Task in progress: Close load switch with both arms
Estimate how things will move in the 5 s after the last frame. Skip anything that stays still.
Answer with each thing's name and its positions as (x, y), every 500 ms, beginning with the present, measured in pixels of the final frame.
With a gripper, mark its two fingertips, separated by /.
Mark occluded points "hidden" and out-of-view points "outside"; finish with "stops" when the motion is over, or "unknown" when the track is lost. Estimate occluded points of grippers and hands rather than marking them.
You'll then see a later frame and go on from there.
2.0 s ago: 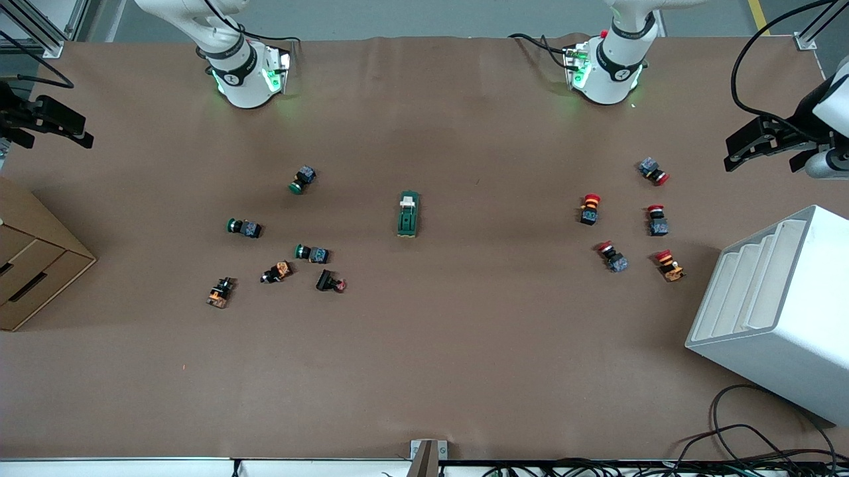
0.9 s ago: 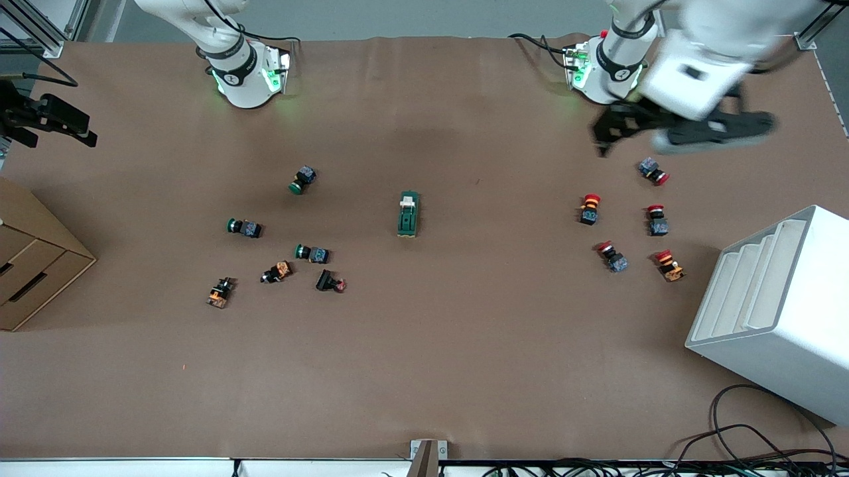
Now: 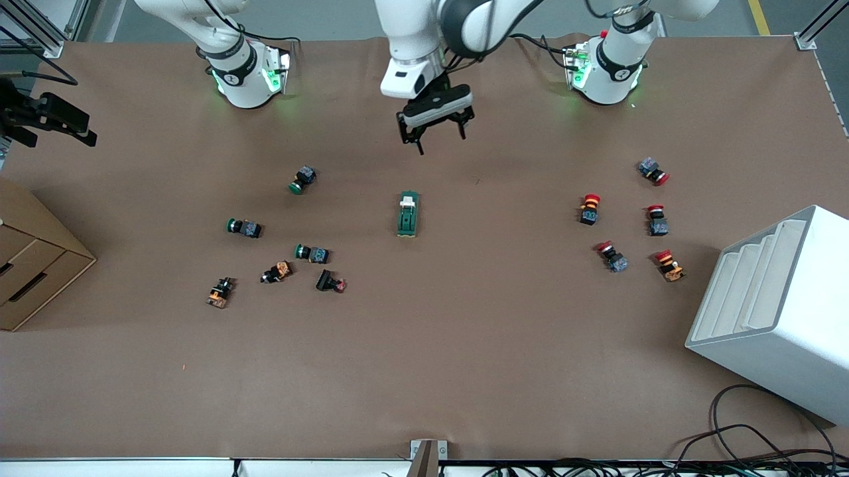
robot's left gripper: (423, 152)/(461, 138) (398, 163)/(431, 150) (393, 169)/(423, 162) (401, 178)/(432, 176) (398, 183)/(429, 182) (397, 185)/(426, 184) stops
robot's right gripper: (37, 142)/(93, 141) (34, 142)/(90, 141) (34, 155)/(90, 155) (77, 159)/(128, 164) (206, 171)/(247, 192) (307, 183)/(340, 206) (371, 194)/(398, 218) (387, 205)/(412, 226) (402, 197)/(428, 215) stops

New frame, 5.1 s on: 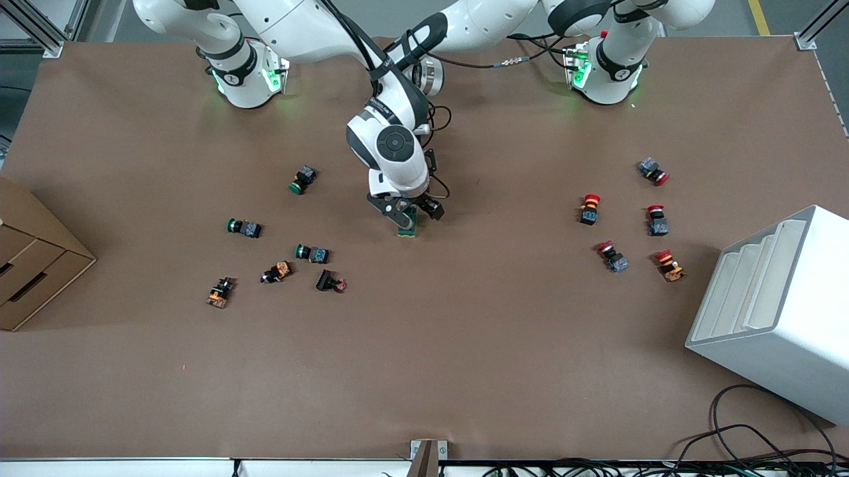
robot's left gripper: (393, 190)/(425, 188) (393, 190)/(425, 188) (393, 190)/(425, 188) (393, 190)/(425, 188) (393, 190)/(425, 188) (393, 190)/(425, 188) (393, 190)/(424, 188) (389, 189)/(420, 185) (372, 190)/(405, 181) (376, 208)/(413, 199) (415, 210)/(462, 206)
robot's right gripper: (408, 196)/(433, 215) (408, 196)/(433, 216) (409, 213)/(433, 234) (408, 222)/(432, 243) (404, 228)/(428, 249) (386, 240)/(412, 261) (266, 245)/(303, 257) (146, 233)/(190, 233) (68, 208)/(117, 206) (40, 197)/(93, 199) (42, 183)/(96, 184)

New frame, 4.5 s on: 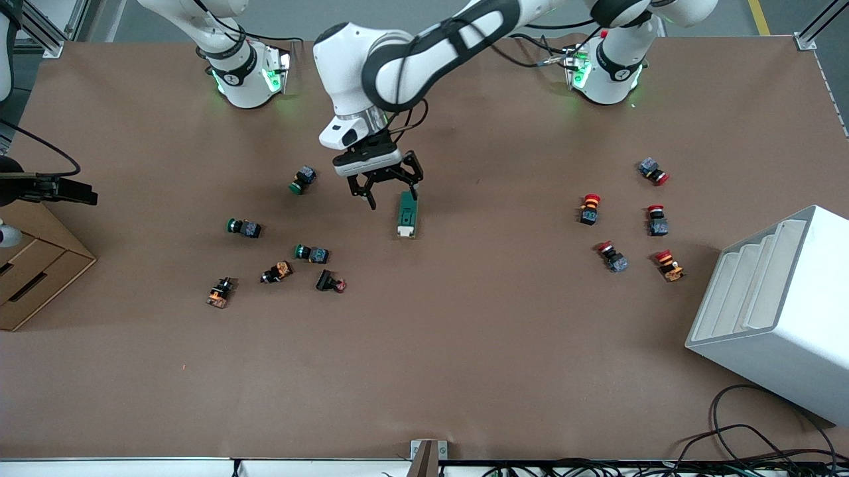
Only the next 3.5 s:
robot's left gripper: (376, 207)/(414, 199) (418, 211)/(466, 207) (511, 200)/(567, 196) (587, 201)/(642, 195) (679, 195)/(739, 187) (713, 162)/(769, 162) (714, 147)/(771, 150) (713, 148)/(773, 150)
robot's right gripper: (40, 197)/(93, 199) (45, 181)/(98, 183) (59, 178)/(110, 178) (49, 177)/(102, 177) (31, 156)/(87, 157) (19, 137)/(76, 138) stops

